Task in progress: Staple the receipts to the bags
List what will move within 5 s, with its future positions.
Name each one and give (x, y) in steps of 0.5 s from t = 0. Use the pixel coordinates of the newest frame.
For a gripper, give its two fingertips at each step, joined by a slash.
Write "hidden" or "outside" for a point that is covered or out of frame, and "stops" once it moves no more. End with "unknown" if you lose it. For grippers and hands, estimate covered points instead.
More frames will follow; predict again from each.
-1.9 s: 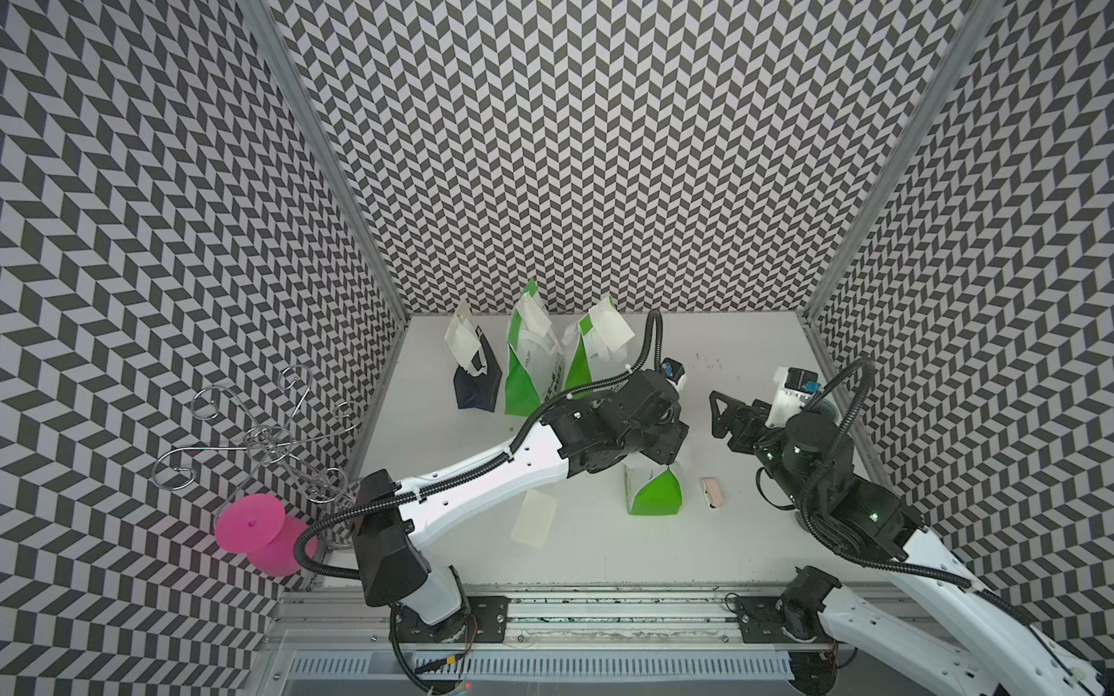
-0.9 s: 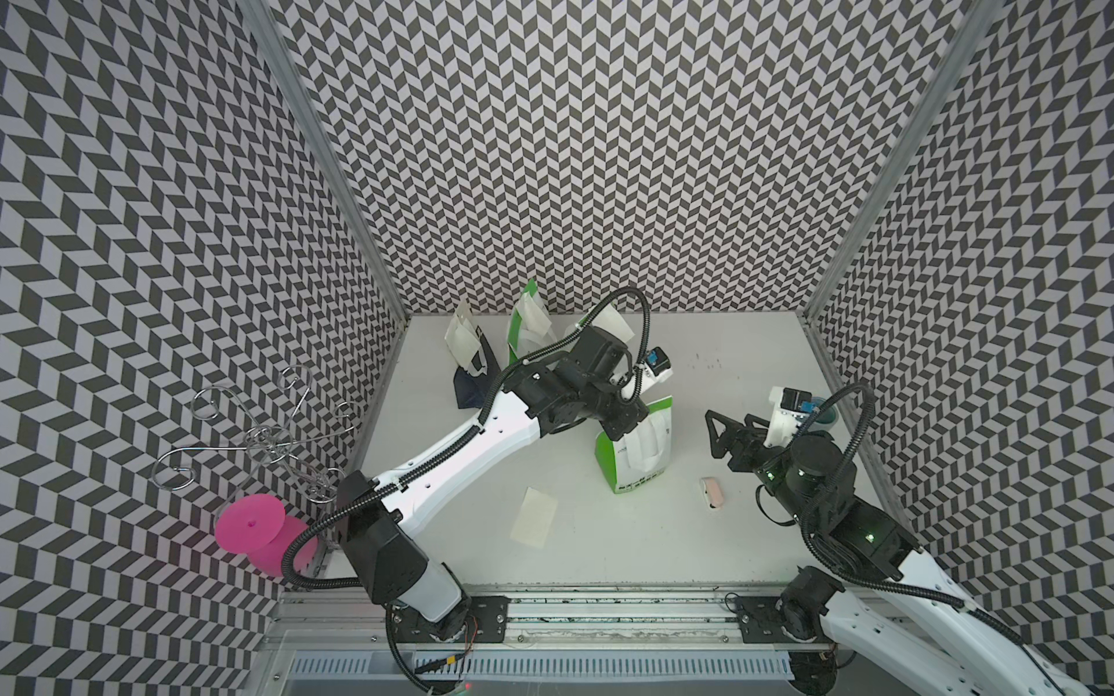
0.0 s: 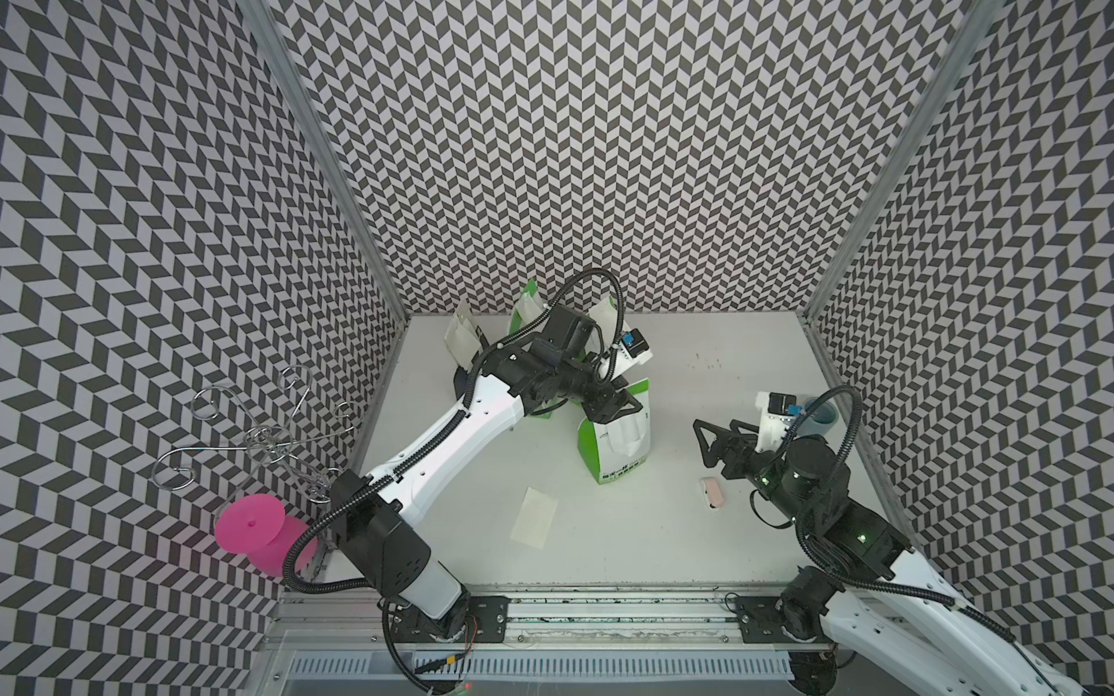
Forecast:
white paper receipt: (534, 517) (534, 517) (534, 517) hidden hidden hidden hidden (628, 504) (634, 500) stops
robot's left gripper: (628, 386)/(640, 408) (570, 344)/(608, 386) (482, 370)/(527, 390) (454, 377)/(502, 394) (452, 379)/(499, 396) (457, 383)/(504, 400) (499, 405)/(540, 423) (580, 457)/(601, 476) (601, 476)/(616, 497) (615, 493)/(624, 511) (622, 504)/(622, 504)
robot's right gripper: (696, 422)/(730, 423) (651, 485)/(676, 458) (543, 573)/(570, 527) (516, 543)/(548, 504) (514, 537)/(541, 504) (524, 531)/(542, 511) (577, 551)/(595, 529) (609, 517)/(630, 494) stops

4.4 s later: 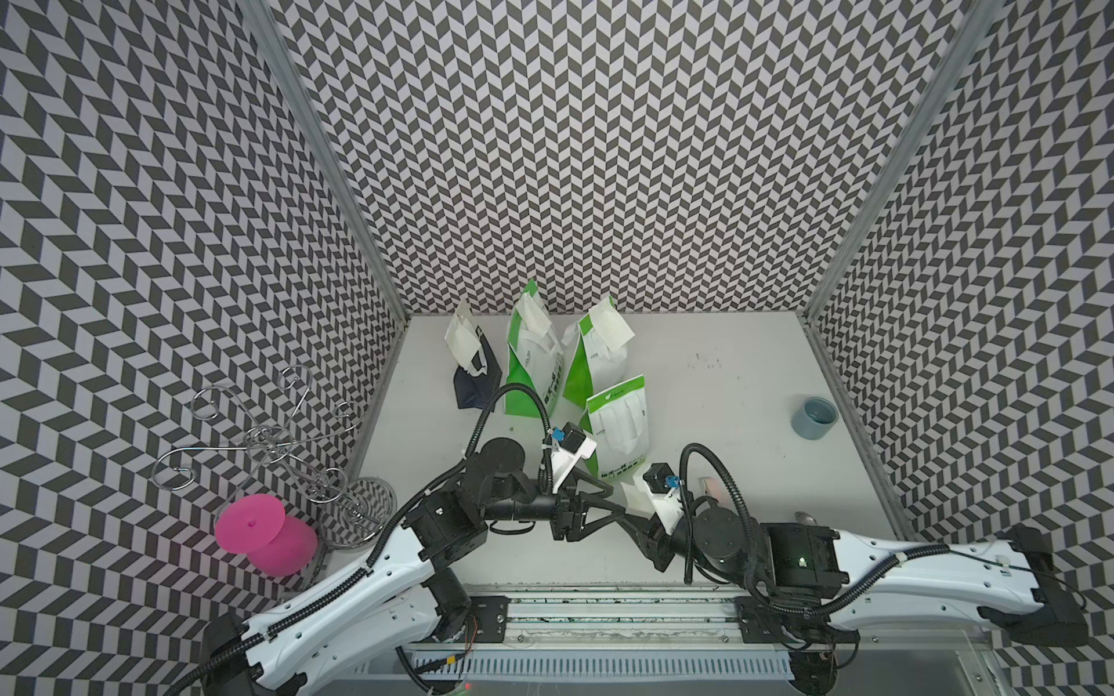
white paper receipt: (637, 496) (638, 494) (640, 491) (634, 491) (628, 483) (623, 497) (611, 513) (623, 499) (665, 452) (649, 435) (631, 435)
robot's left gripper: (613, 491)/(624, 511) (622, 502)/(624, 506) (615, 494)/(615, 495) (614, 480)/(614, 481) (611, 460)/(611, 460) (610, 490)/(610, 491) (606, 511)/(606, 511) (604, 500)/(609, 512) (586, 386)/(613, 416) (581, 357)/(607, 376) (586, 374)/(606, 392)
robot's right gripper: (613, 514)/(628, 495) (614, 513)/(629, 495) (616, 515)/(642, 484) (638, 514)/(667, 475) (638, 515)/(661, 477) (620, 502)/(643, 461) (616, 528)/(627, 488) (616, 518)/(616, 515) (672, 454)/(673, 453) (648, 437)/(649, 436) (632, 435)/(632, 434)

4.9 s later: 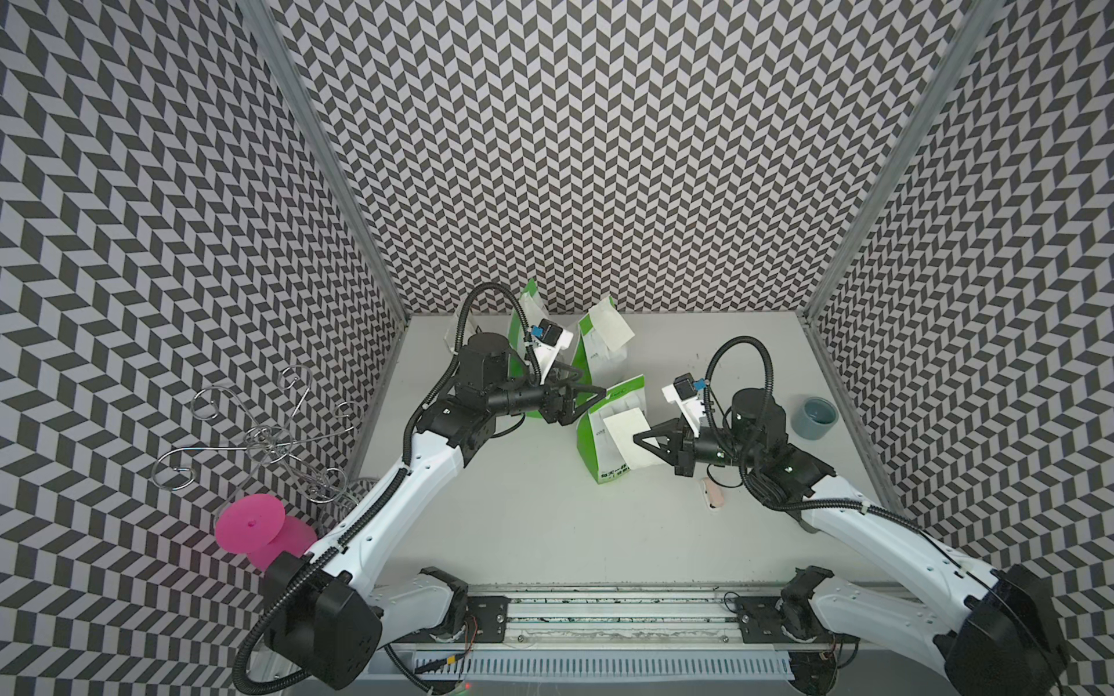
robot's left gripper: (584, 373)/(604, 391) (595, 375)/(612, 394) (602, 381)/(618, 400) (606, 389)/(619, 405) (607, 391)/(618, 404) (608, 393)/(618, 405) (610, 396)/(617, 404) stops
robot's right gripper: (634, 439)/(634, 437) (625, 425)/(625, 424) (624, 423)/(624, 423) (625, 417)/(625, 417) (624, 420)/(624, 419) (624, 414)/(625, 414) (624, 416)/(624, 415) (624, 414)/(624, 414) (632, 413)/(646, 407) (680, 454)/(708, 460) (691, 470)/(719, 474)

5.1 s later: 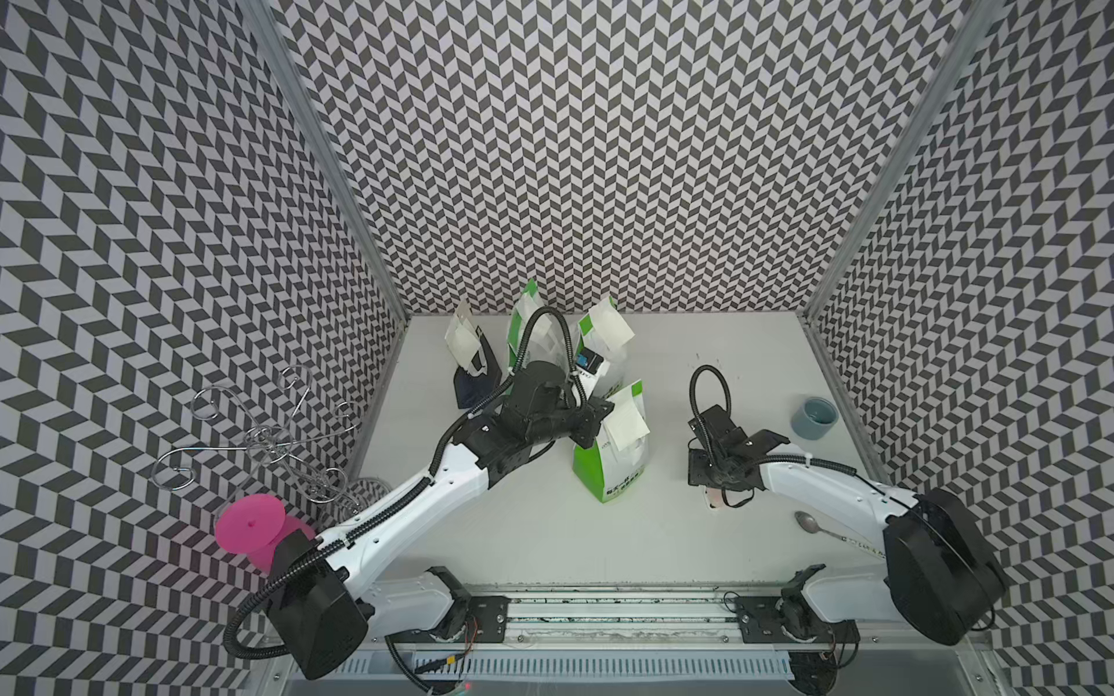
green and white paper bag: (611, 447) (611, 447) (609, 447) (614, 453) (614, 456) (614, 456) (616, 458) (623, 461) (639, 482) stops
white paper receipt: (625, 419) (625, 421) (623, 421) (627, 429) (630, 433) (630, 435) (632, 437) (641, 440) stops
small pink stapler: (712, 492) (712, 492) (703, 454) (663, 394) (635, 378) (630, 388) stops
robot's left gripper: (610, 405)/(611, 406) (611, 407)/(612, 407) (611, 407)/(612, 407) (616, 416)/(617, 417) (619, 418)/(620, 419) (618, 418)/(620, 419) (620, 420)/(621, 421) stops
robot's right gripper: (692, 471)/(720, 475) (700, 487)/(719, 488) (694, 452)/(706, 453) (654, 383)/(664, 380) (624, 372)/(634, 369) (618, 384)/(628, 381) (618, 391)/(630, 387) (628, 382)/(640, 378) stops

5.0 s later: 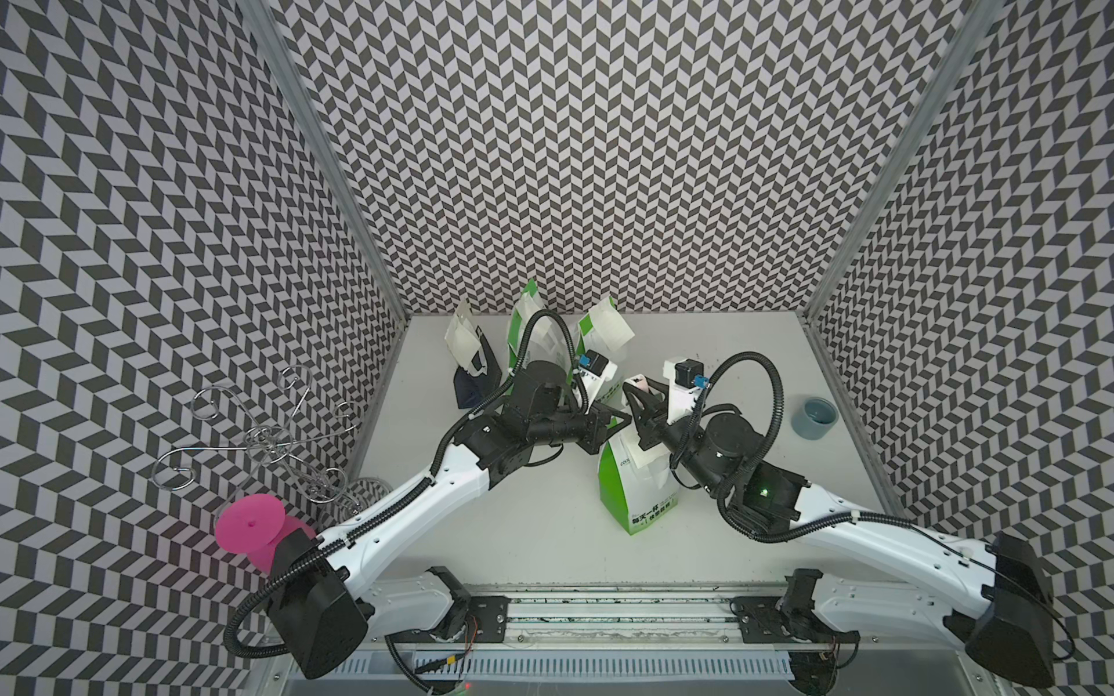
green and white paper bag: (639, 477) (636, 472) (627, 458) (632, 473) (643, 500) (646, 507) (652, 500) (660, 485) (653, 473) (653, 450) (659, 417)
white paper receipt: (644, 444) (642, 442) (635, 437) (638, 458) (645, 488) (649, 498) (656, 488) (670, 468) (666, 453) (669, 428) (677, 395)
small pink stapler: (639, 386) (639, 390) (637, 398) (644, 418) (654, 447) (654, 457) (659, 448) (674, 427) (667, 405) (671, 405) (685, 424)
robot's left gripper: (629, 419)/(630, 419) (629, 415)/(629, 416) (624, 417)/(625, 417) (628, 432)/(628, 433) (634, 463)/(634, 464) (638, 469)/(638, 470) (645, 461)/(645, 462) (652, 437)/(653, 438) (652, 426)/(653, 427) (653, 421)/(654, 422) (669, 357)/(670, 357)
robot's right gripper: (625, 385)/(637, 380) (625, 389)/(637, 384) (617, 403)/(645, 391) (649, 430)/(681, 399) (634, 479)/(651, 431) (633, 470)/(637, 455) (631, 465)/(651, 422) (646, 404)/(674, 378) (646, 403)/(657, 394) (657, 364)/(670, 359) (733, 353)/(747, 354)

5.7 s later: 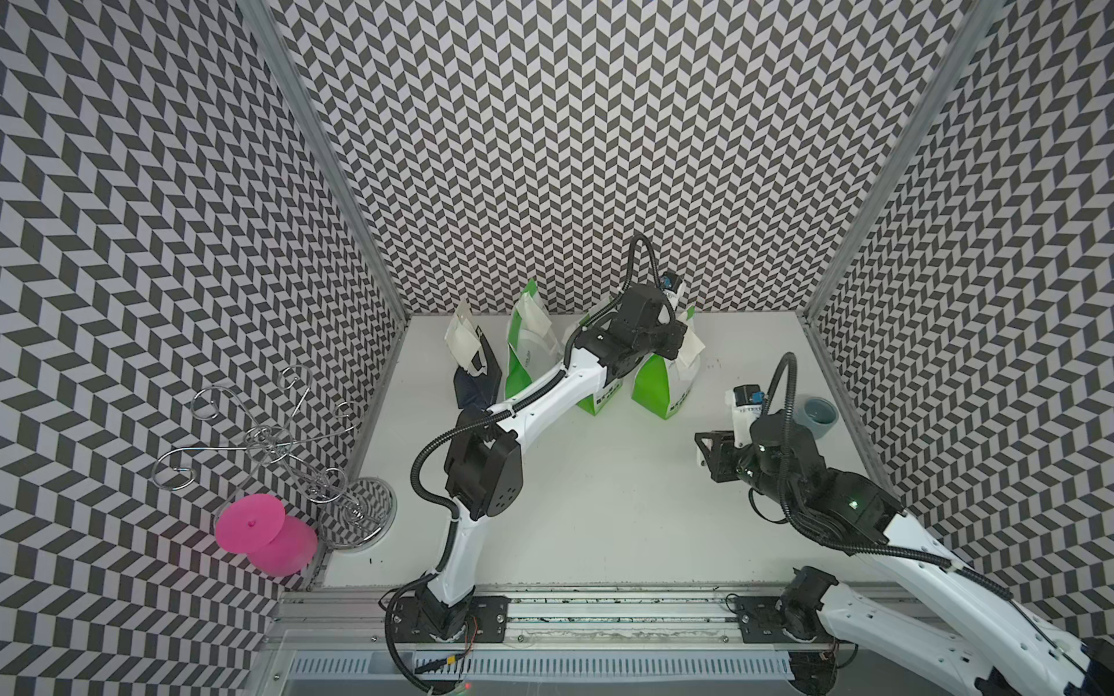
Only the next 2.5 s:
small pink stapler: (707, 452) (687, 478) (672, 499) stops
robot's left gripper: (675, 323)/(687, 328) (639, 297)/(683, 314) (531, 407)/(575, 427) (474, 403)/(518, 409) (459, 400)/(498, 403) (453, 400)/(495, 402)
robot's right gripper: (698, 436)/(710, 435) (668, 486)/(679, 485) (645, 472)/(680, 467) (688, 414)/(730, 419) (706, 405)/(750, 418) (754, 400)/(801, 420)

